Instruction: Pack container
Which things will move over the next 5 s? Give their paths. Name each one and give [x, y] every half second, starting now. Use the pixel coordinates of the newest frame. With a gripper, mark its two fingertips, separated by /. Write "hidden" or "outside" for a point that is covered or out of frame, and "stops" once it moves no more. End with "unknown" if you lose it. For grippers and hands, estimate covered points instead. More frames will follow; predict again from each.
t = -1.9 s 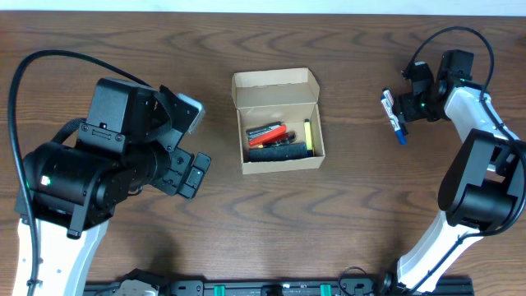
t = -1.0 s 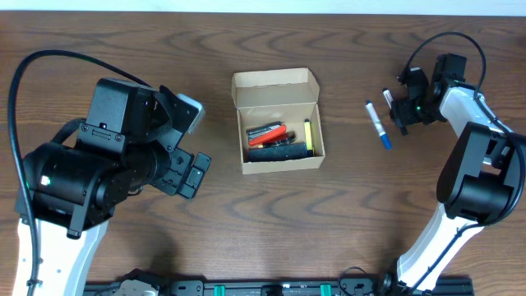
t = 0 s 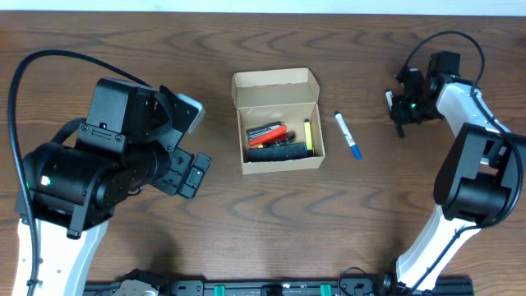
white marker with black cap: [395, 113] [353, 66] [282, 118] [280, 138] [279, 147] stops
robot's right gripper: [394, 114]/[396, 114] [345, 69]/[347, 67] [281, 122]/[281, 119] [274, 142]/[274, 140] [281, 154]/[278, 142] [273, 137]/[276, 119] [316, 96]/[348, 70] [335, 114]/[368, 99] [339, 130]/[369, 120] [330, 137]/[354, 127] [339, 135]/[344, 134]

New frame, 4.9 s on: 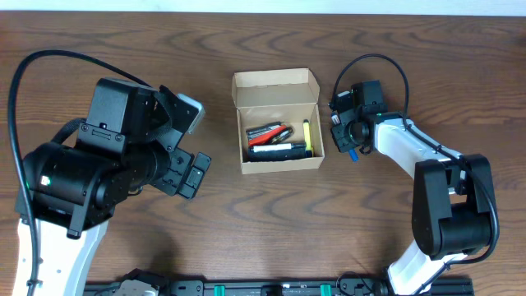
white marker with blue cap: [344, 137] [349, 99] [308, 76] [288, 117] [279, 142] [279, 143] [279, 143] [279, 143] [278, 143] [278, 142] [277, 136]
cardboard box with lid: [279, 123] [279, 123] [279, 123] [279, 123] [279, 123] [279, 123] [279, 123] [279, 123] [278, 120] [277, 117] [276, 102]
robot's left gripper: [163, 139]/[206, 165] [163, 139]/[206, 165] [163, 139]/[206, 165] [163, 139]/[206, 165] [160, 138]/[204, 164] [158, 137]/[202, 163] [159, 99]/[205, 120] [176, 72]/[208, 71] [218, 92]/[218, 91] [235, 93]/[235, 93] [242, 78]/[242, 78]
robot's right gripper: [337, 136]/[345, 133] [342, 123]/[345, 122] [303, 80]/[304, 78] [274, 133]/[274, 131] [276, 150]/[276, 118] [291, 105]/[291, 105] [337, 89]/[337, 89] [341, 96]/[341, 96] [328, 91]/[328, 91] [311, 91]/[311, 91] [307, 79]/[307, 79]

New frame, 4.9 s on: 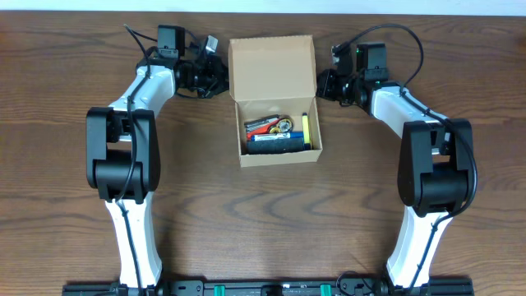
cardboard box with lid: [275, 101] [277, 106] [280, 114] [282, 126] [283, 132] [282, 132] [281, 132] [279, 133] [273, 133] stops
robot's left gripper: [241, 79]/[242, 79] [243, 70]/[243, 70] [244, 59]/[244, 59] [252, 105]/[253, 105] [266, 146]/[266, 146] [261, 155]/[262, 155] [245, 141]/[246, 141] [201, 125]/[201, 125] [188, 149]/[188, 149] [178, 188]/[179, 188] [189, 200]/[201, 206]
robot's right gripper: [307, 83]/[307, 83] [305, 66]/[305, 66] [309, 53]/[309, 53] [310, 92]/[310, 92] [317, 120]/[317, 120] [318, 136]/[318, 136] [335, 124]/[335, 124] [326, 133]/[326, 133] [318, 142]/[318, 142] [333, 147]/[333, 147] [334, 201]/[347, 194]

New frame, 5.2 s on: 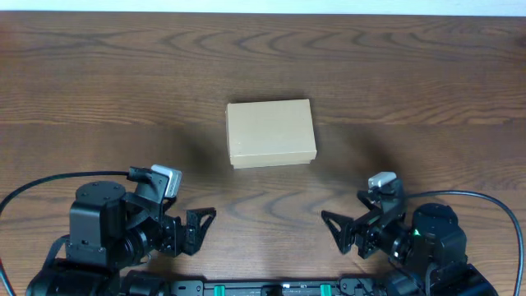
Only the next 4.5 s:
robot's left gripper: [177, 196]/[214, 211] [177, 197]/[214, 211] [150, 189]/[194, 205] [151, 189]/[192, 199] [156, 193]/[194, 200] stops
robot's right gripper: [323, 213]/[356, 195] [323, 225]/[357, 208] [323, 225]/[357, 209] [323, 225]/[357, 209] [323, 225]/[357, 209] [323, 225]/[357, 209] [328, 220]/[363, 204] [325, 214]/[361, 197] [323, 217]/[358, 200] [323, 217]/[358, 200]

